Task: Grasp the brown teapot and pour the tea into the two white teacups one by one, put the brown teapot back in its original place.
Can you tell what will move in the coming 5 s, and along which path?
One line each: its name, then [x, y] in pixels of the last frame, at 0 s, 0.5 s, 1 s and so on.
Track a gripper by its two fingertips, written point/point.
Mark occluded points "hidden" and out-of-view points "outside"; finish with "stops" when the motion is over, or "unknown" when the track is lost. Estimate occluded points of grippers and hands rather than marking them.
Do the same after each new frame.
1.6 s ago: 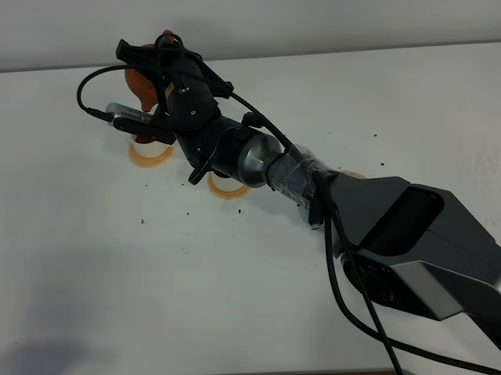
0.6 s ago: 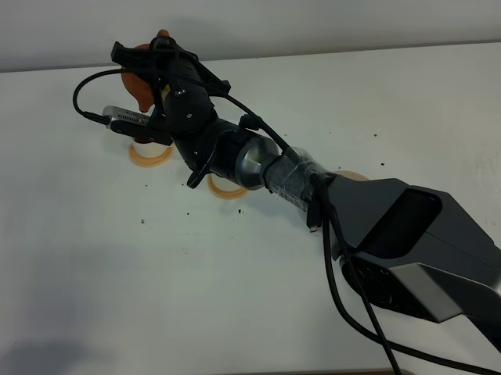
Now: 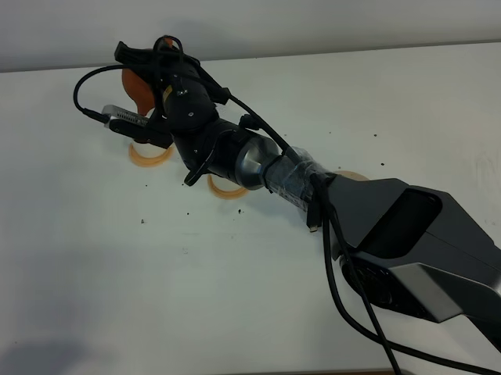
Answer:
brown teapot: [152, 76] [175, 75] hidden [248, 86] [275, 66] [296, 81] [315, 103] [334, 125] [344, 169] [345, 185] [342, 187]
black robot gripper: [160, 47]/[172, 50] [188, 53]/[199, 58] [223, 66]/[230, 73] [261, 86]/[269, 83] [295, 89]/[305, 83] [316, 107]/[327, 101] [334, 129]/[346, 123] [352, 151]/[365, 146] [363, 199]/[375, 193] [363, 215]/[375, 209] [360, 218]/[373, 212]

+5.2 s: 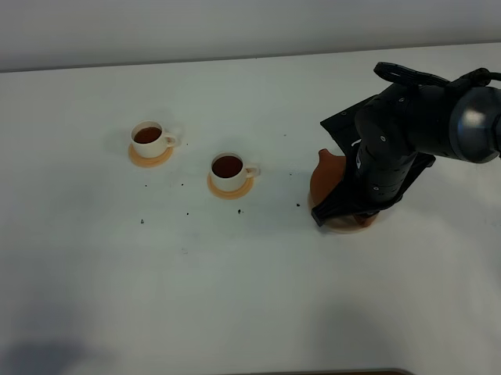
black robot gripper: [359, 219]/[372, 213] [362, 227]/[375, 220] [362, 227]/[375, 220] [359, 229]/[382, 220] [359, 232]/[391, 221] [387, 244]/[420, 230] [414, 255]/[450, 239] [447, 281]/[484, 262] [485, 331]/[499, 314] outside outside

